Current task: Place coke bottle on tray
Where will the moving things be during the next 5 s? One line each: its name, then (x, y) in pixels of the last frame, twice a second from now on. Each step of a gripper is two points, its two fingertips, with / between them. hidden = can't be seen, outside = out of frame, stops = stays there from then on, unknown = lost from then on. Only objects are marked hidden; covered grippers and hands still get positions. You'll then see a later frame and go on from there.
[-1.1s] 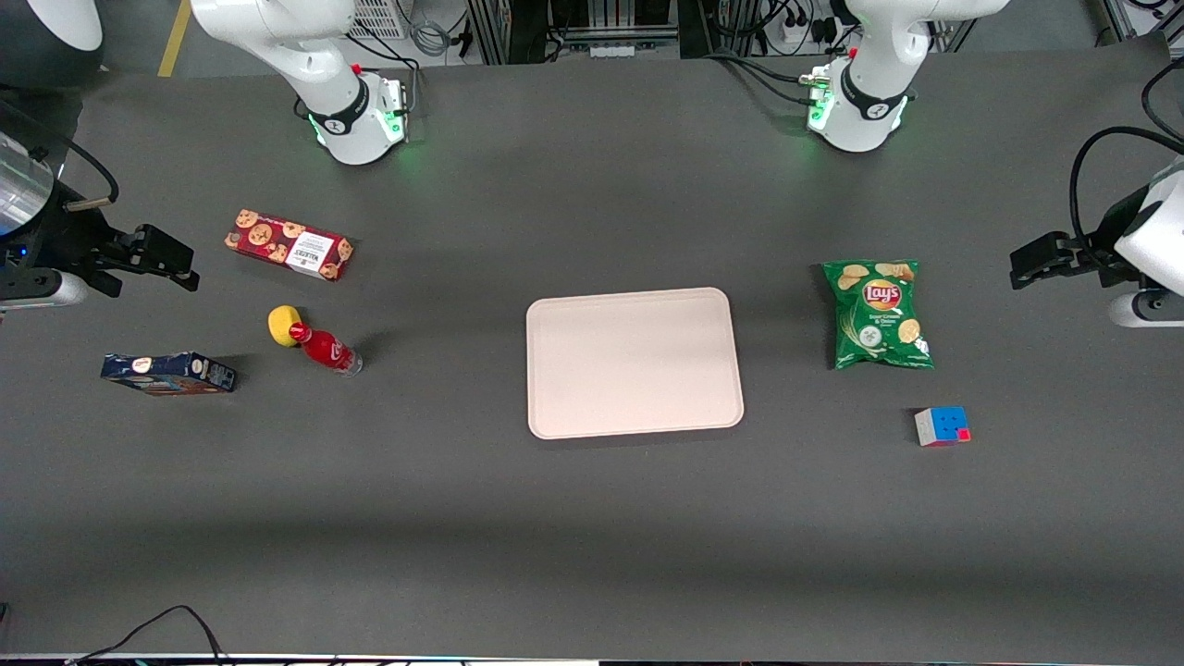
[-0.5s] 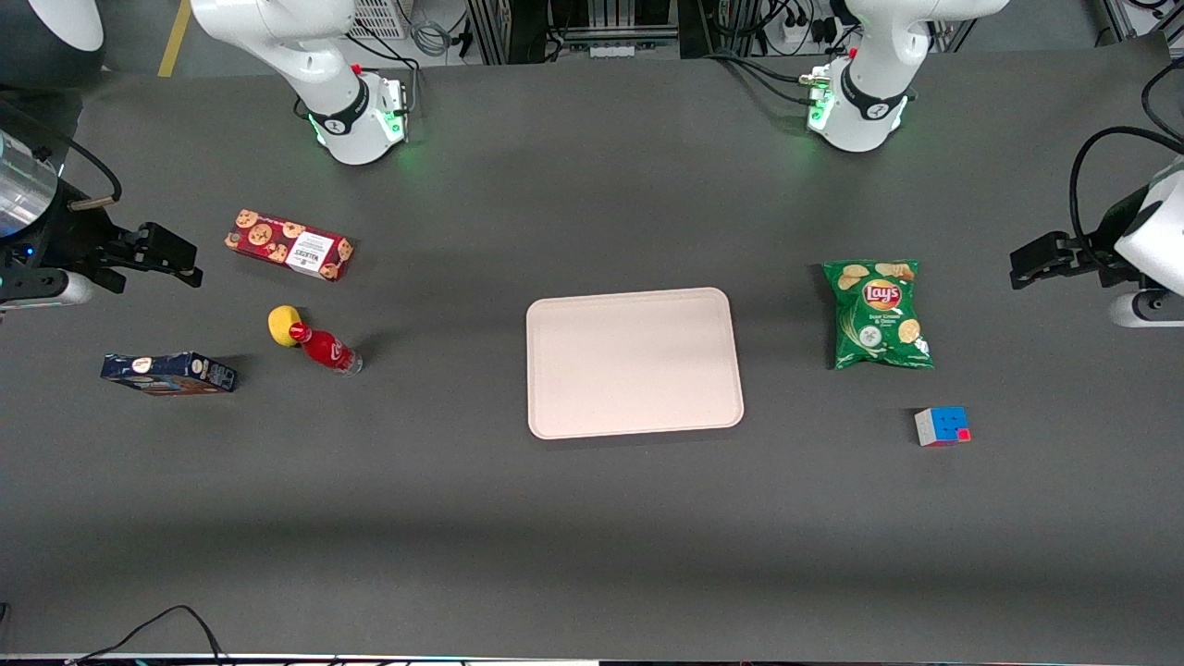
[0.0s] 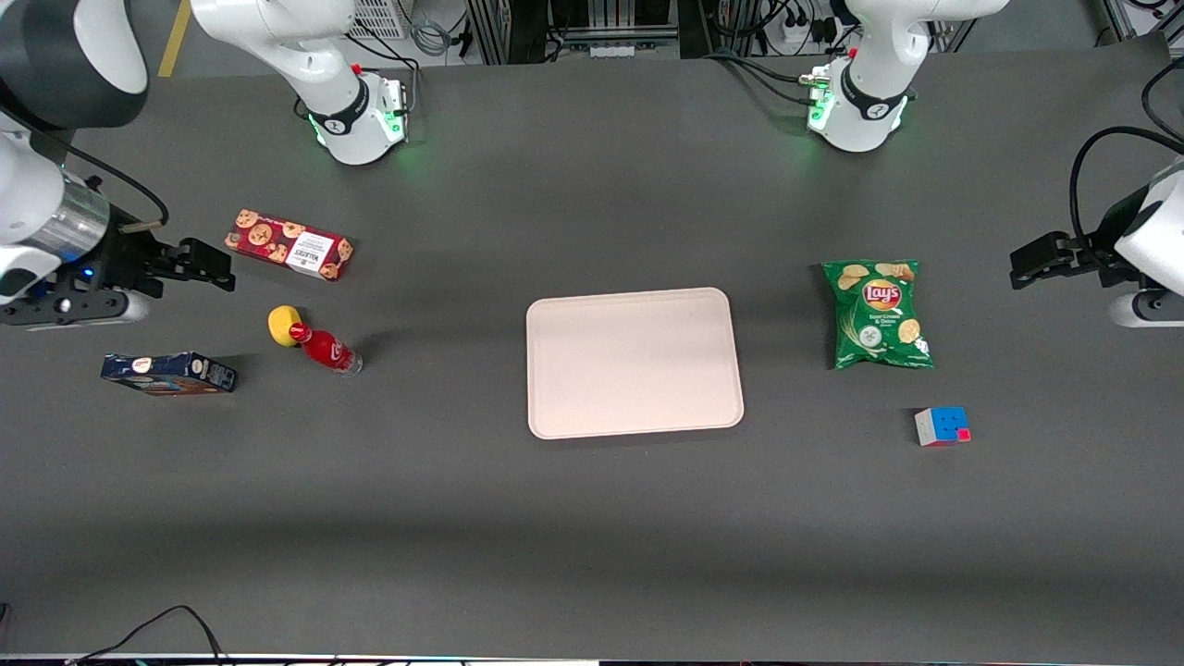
red coke bottle: (327, 350) (327, 350) (327, 350) (327, 350) (327, 350) (326, 350) (322, 350) (291, 328) (294, 302) (396, 305) (504, 331)
gripper: (165, 291)/(231, 285) (222, 319)/(280, 313) (264, 326)/(318, 319) (282, 338)/(334, 331) (291, 341)/(333, 335) (290, 343)/(322, 338) (296, 342)/(314, 340) (270, 323)/(289, 319) (223, 280)/(246, 276) (366, 271)/(390, 269) (515, 338)/(537, 338)

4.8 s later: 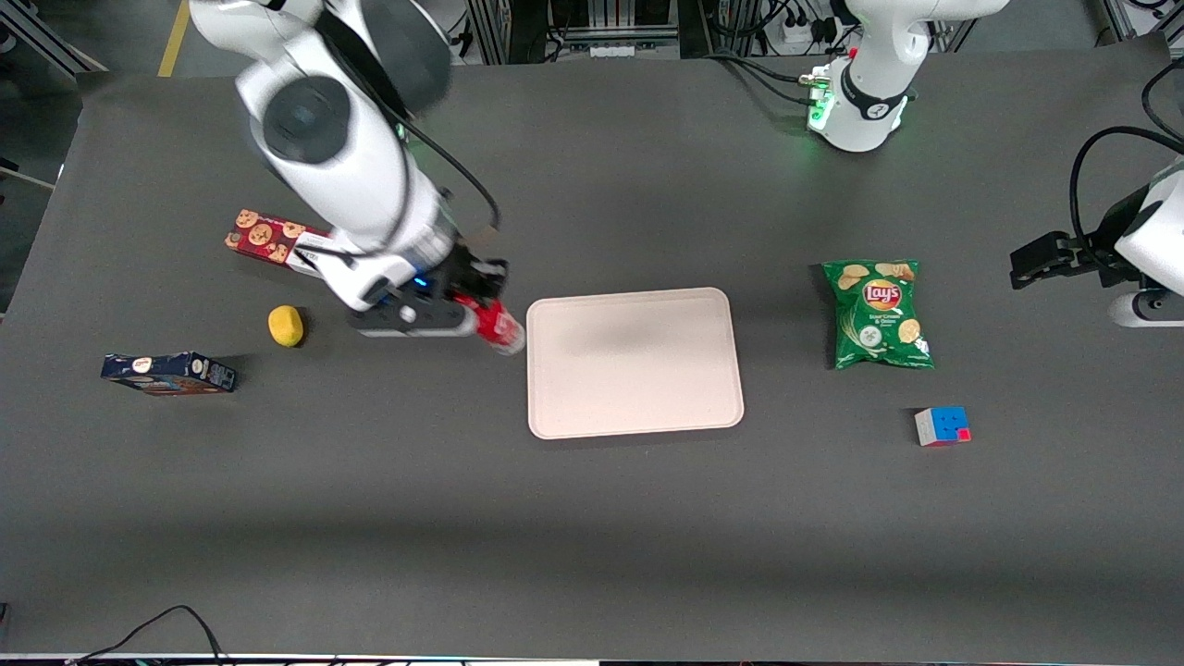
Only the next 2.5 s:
red coke bottle: (494, 322) (516, 341) (539, 361) (561, 379) stops
gripper: (467, 304)/(490, 303) (540, 353)/(560, 354) (540, 363)/(559, 364) (529, 367)/(571, 369) (452, 381)/(513, 391) (268, 356)/(334, 357)

